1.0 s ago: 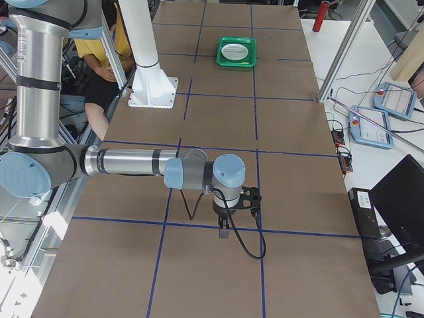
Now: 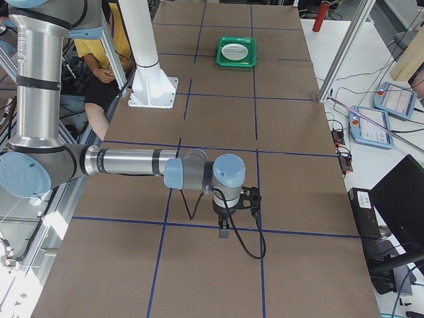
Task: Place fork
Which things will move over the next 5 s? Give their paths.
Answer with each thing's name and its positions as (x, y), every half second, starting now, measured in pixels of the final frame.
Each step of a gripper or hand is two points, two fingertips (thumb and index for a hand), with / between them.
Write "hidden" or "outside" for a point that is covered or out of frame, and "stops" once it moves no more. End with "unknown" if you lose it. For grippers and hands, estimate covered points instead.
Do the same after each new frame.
pale plastic fork: (234, 51) (234, 51) (234, 51) (234, 51) (234, 51) (234, 51) (234, 51) (234, 51) (235, 49) (239, 43) (241, 37)
right gripper: outside outside (242, 12)/(242, 10) (239, 37)/(239, 34) (238, 43)/(238, 41) (236, 47)/(236, 45) (234, 52)/(234, 50) (234, 52)/(234, 51) (235, 49)/(235, 49) (238, 44)/(238, 43) (240, 38)/(240, 38)
human hand on the left: (111, 72)/(115, 79) (109, 71)/(114, 78) (108, 70)/(113, 76) (108, 70)/(111, 76) (111, 73)/(111, 80) (111, 73)/(112, 81) (111, 73)/(112, 80) (111, 74)/(113, 81) (116, 71)/(118, 77) (127, 61)/(131, 66) (129, 60)/(132, 65)
human hand on the right: (105, 69)/(102, 75) (102, 68)/(98, 73) (100, 66)/(94, 71) (100, 66)/(95, 72) (104, 69)/(100, 77) (102, 71)/(98, 78) (104, 70)/(100, 76) (104, 71)/(100, 77) (104, 72)/(100, 79) outside outside

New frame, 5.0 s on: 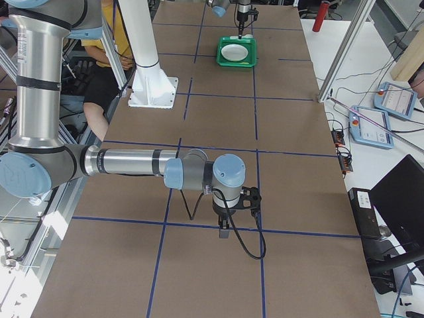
right gripper: (240, 38)/(240, 38) (239, 40)/(239, 39) (238, 41)/(238, 40) (238, 42)/(238, 40) (244, 31)/(244, 29) (248, 24)/(248, 22) outside outside outside outside outside

